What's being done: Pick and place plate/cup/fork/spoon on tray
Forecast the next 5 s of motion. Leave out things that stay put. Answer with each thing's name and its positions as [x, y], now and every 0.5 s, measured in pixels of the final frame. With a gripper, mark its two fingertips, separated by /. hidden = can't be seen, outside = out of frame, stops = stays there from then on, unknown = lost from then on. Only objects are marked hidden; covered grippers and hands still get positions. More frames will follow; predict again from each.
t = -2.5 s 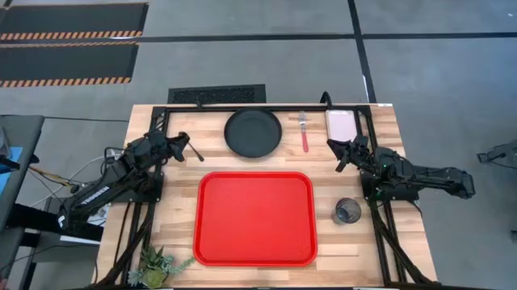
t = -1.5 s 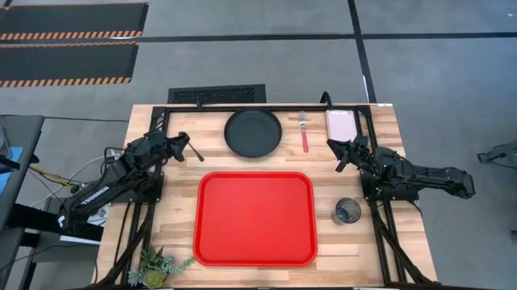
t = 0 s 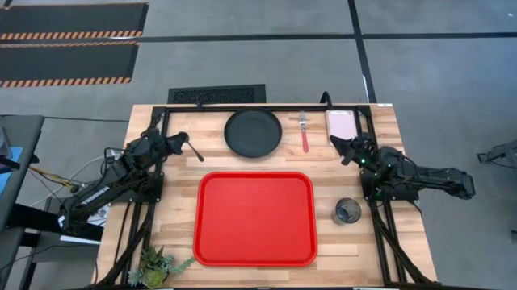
translucent gray cup: [347, 211] [347, 211] [347, 211] [347, 211] [347, 211] [347, 211] [347, 211] [347, 211] [347, 211] [345, 212] [332, 198]
robot's left gripper: [184, 134]/[187, 134] [185, 127]/[185, 128] [170, 112]/[167, 114] [187, 109]/[191, 112] [192, 107]/[198, 111] stops
robot's right gripper: [329, 136]/[330, 136] [343, 122]/[342, 121] [361, 102]/[362, 98] [348, 100]/[358, 98] [343, 145]/[356, 142] [344, 173]/[358, 171] [350, 196]/[365, 195] [351, 206]/[365, 204] [352, 210]/[361, 208] [357, 210]/[358, 210] [353, 197]/[354, 197]

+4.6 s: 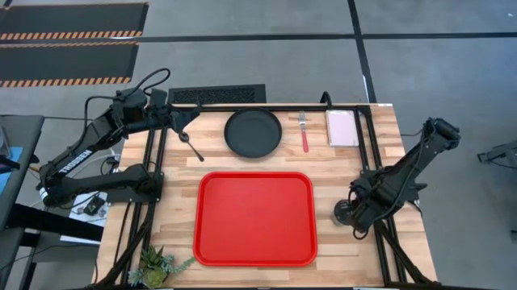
translucent gray cup: [345, 212] [324, 193] [288, 181] [250, 176] [229, 182] [223, 185] [228, 185] [252, 182] [275, 180] [288, 181] [287, 184]
robot's right gripper: [357, 209]/[359, 209] [344, 191]/[345, 191] [278, 168]/[278, 168] [257, 167]/[257, 167] [233, 173]/[233, 173] [228, 176]/[228, 176] [231, 175]/[232, 175] [253, 172]/[253, 172] [286, 177]/[286, 177] [293, 174]/[293, 173] [296, 175]/[296, 175]

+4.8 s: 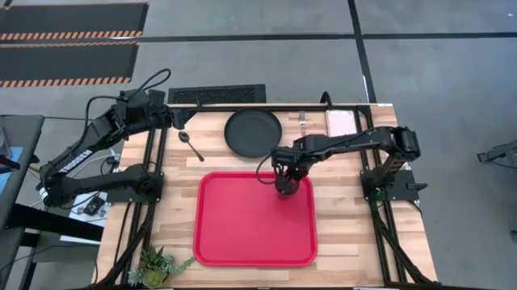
black round plate: [253, 133] [253, 133] [253, 133] [253, 133] [253, 133] [253, 133] [253, 133] [254, 133] [253, 140] [251, 156] [248, 174]
robot's right gripper: [294, 177]/[295, 176] [296, 172]/[297, 171] [295, 172]/[298, 169] [291, 174]/[296, 168] [285, 164]/[292, 156] [285, 139]/[294, 134] [284, 129]/[294, 129] [274, 139]/[285, 139] [277, 140]/[278, 140] [273, 122]/[273, 122] [273, 129]/[273, 129]

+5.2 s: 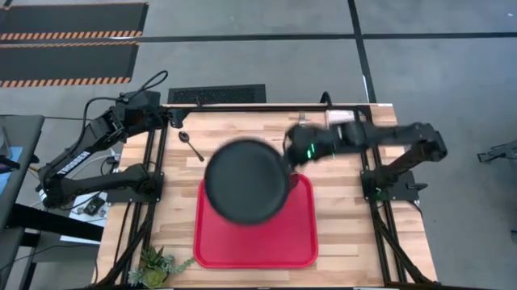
black round plate: [247, 181] [254, 205] [260, 229] [264, 232] [267, 230] stops
robot's right gripper: [275, 160]/[275, 160] [287, 217]/[288, 217] [289, 228]/[289, 228] [291, 221]/[291, 221] [294, 221]/[294, 221] [295, 221]/[296, 221] [295, 221]/[297, 220] [294, 221]/[299, 220] [296, 218]/[304, 217] [312, 184]/[320, 184] [311, 140]/[322, 139]

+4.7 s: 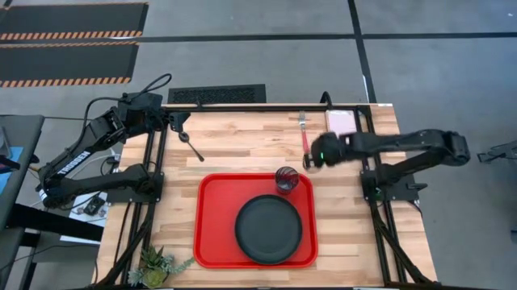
red-handled fork: [304, 131] [304, 131] [304, 131] hidden hidden hidden hidden hidden [187, 174] [186, 175] [192, 167]
dark metal spoon: [191, 146] [191, 146] [191, 146] [190, 144] [189, 142] [189, 140] [188, 138] [188, 137] [187, 136] [187, 135] hidden
robot's left gripper: [179, 112]/[189, 114] [179, 114]/[188, 115] [178, 115]/[188, 117] [178, 115]/[188, 116] [178, 115]/[188, 116] [198, 114]/[204, 114] [197, 124]/[205, 128] [183, 161]/[190, 170] [183, 162]/[192, 171] [187, 170]/[195, 180] [192, 176]/[192, 176]
robot's right gripper: [312, 162]/[321, 161] [308, 136]/[318, 135] [302, 139]/[312, 137] [304, 142]/[309, 141] [305, 140]/[306, 140] [281, 123]/[281, 123] [263, 139]/[268, 137] [270, 138]/[275, 134] [279, 136]/[284, 132] [280, 141]/[286, 137] [280, 147]/[285, 143]

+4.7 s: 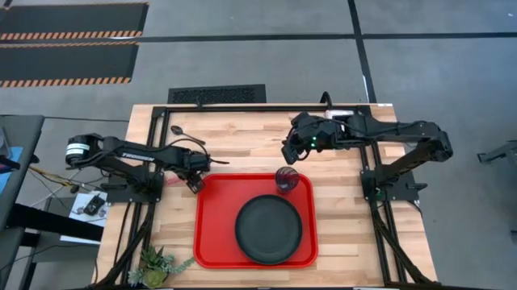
red-handled fork: [186, 175] [196, 162] [206, 150] [217, 138] [217, 139] [219, 139] [222, 137] [220, 161] [211, 215] [208, 233] [212, 234]
robot's left gripper: [189, 174]/[194, 181] [192, 175]/[193, 175] [204, 162]/[205, 163] [216, 136]/[217, 136] [218, 137]/[219, 137] [219, 137]/[220, 138] [219, 138]/[220, 139] [190, 124]/[195, 127] [174, 121]/[178, 123] [174, 123]/[178, 125] [174, 124]/[179, 127]
robot's right gripper: [280, 144]/[285, 140] [280, 147]/[285, 143] [279, 146]/[284, 143] [243, 146]/[250, 141] [215, 133]/[222, 128] [217, 126]/[221, 123] [218, 123]/[219, 123] [219, 134]/[220, 134] [199, 205]/[199, 205] [206, 214]/[206, 214] [211, 217]/[211, 217]

